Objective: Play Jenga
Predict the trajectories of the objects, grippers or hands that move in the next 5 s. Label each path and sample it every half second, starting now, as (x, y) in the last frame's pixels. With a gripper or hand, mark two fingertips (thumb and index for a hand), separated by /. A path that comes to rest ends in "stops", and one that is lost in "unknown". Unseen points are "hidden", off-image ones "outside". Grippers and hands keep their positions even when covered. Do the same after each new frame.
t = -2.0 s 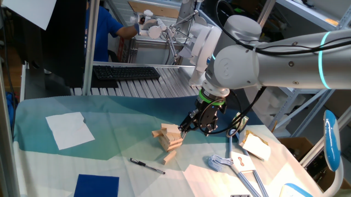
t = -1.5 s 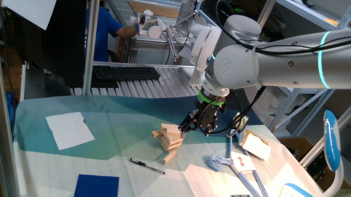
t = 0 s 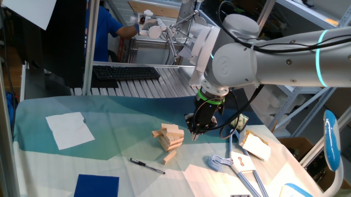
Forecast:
operator's gloved hand: (154, 23)/(157, 21) (154, 23)/(157, 21) (154, 22)/(157, 20) (153, 20)/(156, 18) (152, 20)/(156, 18) (151, 21)/(155, 18) (150, 21)/(154, 18) (149, 19)/(152, 17) (147, 18)/(150, 16) (145, 17)/(149, 15) (144, 15)/(148, 13)
gripper: (191, 139)/(193, 139) (192, 139)/(192, 139) (193, 138)/(193, 138) (191, 135)/(191, 135) (190, 134)/(190, 134) (187, 135)/(187, 135) (185, 134)/(185, 134) (185, 134)/(185, 134) (178, 127)/(178, 127) (173, 123)/(173, 123) (172, 118)/(172, 118)

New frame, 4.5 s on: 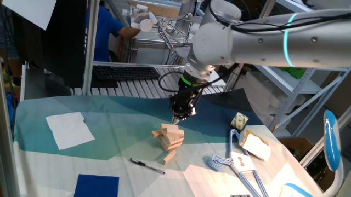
operator's gloved hand: (145, 17)/(149, 15) (144, 15)/(148, 13) (142, 15)/(145, 13) (140, 18)/(144, 15) (140, 18)/(144, 15) (143, 16)/(146, 13) (147, 16)/(150, 14) (150, 18)/(154, 16) (154, 21)/(157, 19) stops
gripper: (174, 124)/(174, 124) (172, 118)/(172, 118) (169, 117)/(169, 117) (164, 120)/(164, 120) stops

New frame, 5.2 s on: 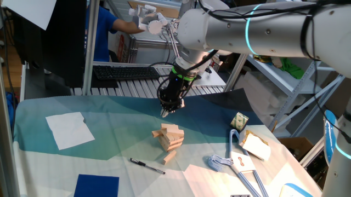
operator's gloved hand: (154, 19)/(157, 16) (153, 19)/(157, 17) (151, 21)/(154, 18) (149, 22)/(152, 20) (148, 24)/(151, 21) (148, 25)/(151, 23) (148, 26)/(151, 24) (148, 27)/(151, 25) (149, 29)/(152, 27) stops
gripper: (162, 116)/(162, 116) (160, 114)/(160, 114) (155, 115)/(155, 115) (151, 117)/(151, 117) (151, 118)/(151, 118) (151, 120)/(151, 120) (150, 123)/(150, 123) (150, 122)/(151, 124) (151, 124)/(153, 127) (153, 128)/(155, 131) (154, 129)/(156, 132)

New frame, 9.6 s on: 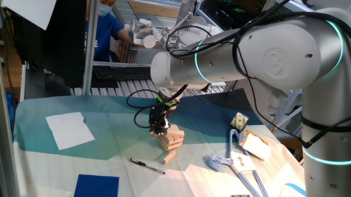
wooden Jenga block: (158, 133) (158, 133) (157, 133) (156, 134) (155, 134) (154, 135) (154, 135) (154, 135) (152, 136) (150, 137) (149, 140)
gripper: (151, 133)/(153, 136) (151, 133)/(153, 136) (150, 133)/(152, 137) (149, 134)/(151, 137) (147, 134)/(149, 138) (147, 134)/(149, 138) (146, 134)/(149, 138) (145, 136)/(147, 139) (144, 136)/(146, 139) (142, 140)/(144, 143) (142, 140)/(144, 144)

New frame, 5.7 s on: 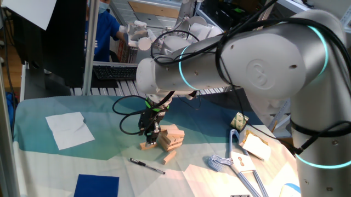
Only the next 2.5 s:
operator's gloved hand: (144, 34)/(147, 32) (145, 32)/(148, 30) (146, 29)/(149, 27) (147, 29)/(150, 27) (149, 27)/(152, 25) (152, 26)/(156, 24)
gripper: (141, 138)/(144, 144) (141, 132)/(149, 143) (146, 134)/(148, 137) (148, 134)/(148, 134) (152, 132)/(152, 132) (160, 128)/(160, 128)

